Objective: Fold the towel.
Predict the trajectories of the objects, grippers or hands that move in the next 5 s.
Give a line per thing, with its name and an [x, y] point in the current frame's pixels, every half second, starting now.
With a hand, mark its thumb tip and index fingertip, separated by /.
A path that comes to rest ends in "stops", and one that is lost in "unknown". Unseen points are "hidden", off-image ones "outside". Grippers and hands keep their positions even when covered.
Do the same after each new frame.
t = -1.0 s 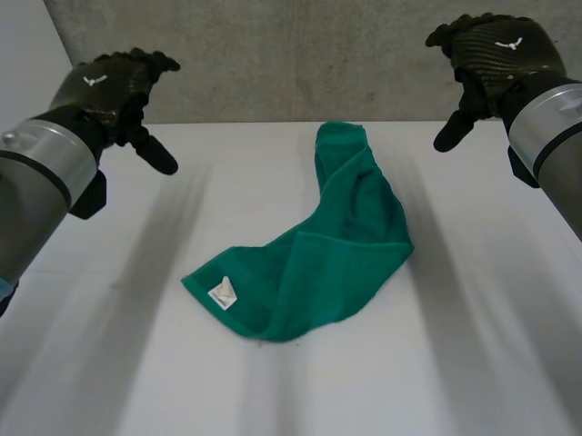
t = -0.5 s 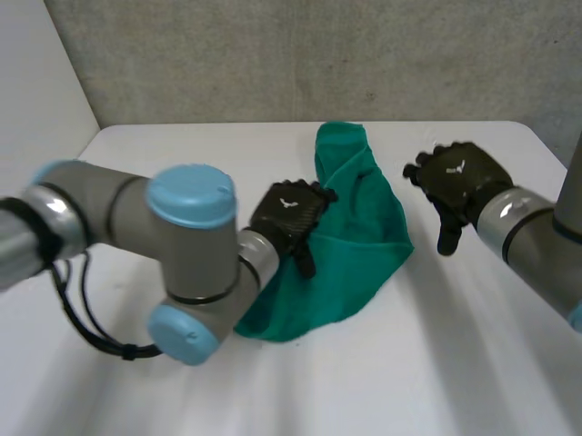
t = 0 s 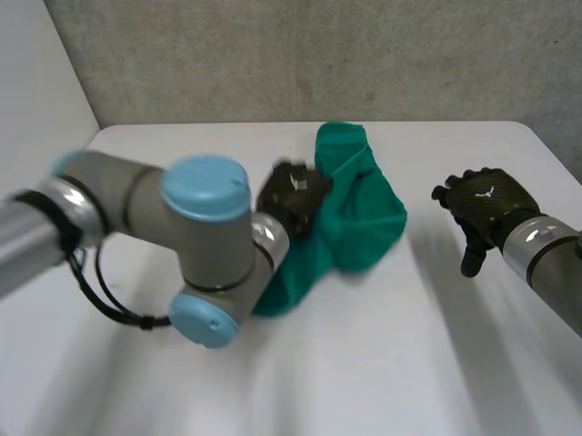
green towel: [315, 231] [278, 185] [278, 196] [291, 218] [325, 260] [346, 284] [346, 284] [346, 279] [349, 267] [309, 130] [294, 43]
left robot hand: [306, 229]/[328, 184] [262, 127]/[284, 77] [193, 143]/[210, 100] [157, 180]/[173, 133] [171, 248]/[191, 181] [176, 290]/[197, 221] [165, 292]/[186, 249] [161, 293]/[181, 260] [158, 274]/[174, 246] [115, 142]/[125, 116] outside
right robot hand: [468, 272]/[435, 195] [397, 217]/[376, 147] [425, 169]/[403, 124] [454, 174]/[426, 138] [484, 260]/[442, 205] [498, 310]/[450, 249] [487, 307]/[446, 260] [483, 271]/[459, 239] [491, 233]/[478, 210] [520, 106]/[506, 85] outside

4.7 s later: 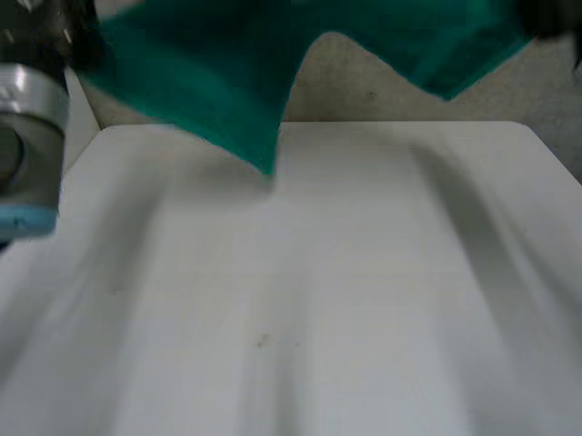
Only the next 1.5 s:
green towel: [282, 44] [301, 43] [321, 42] [336, 41]
robot's left hand: [65, 21] [131, 228] [119, 298] outside
robot's right hand: outside [486, 216] [531, 314] outside

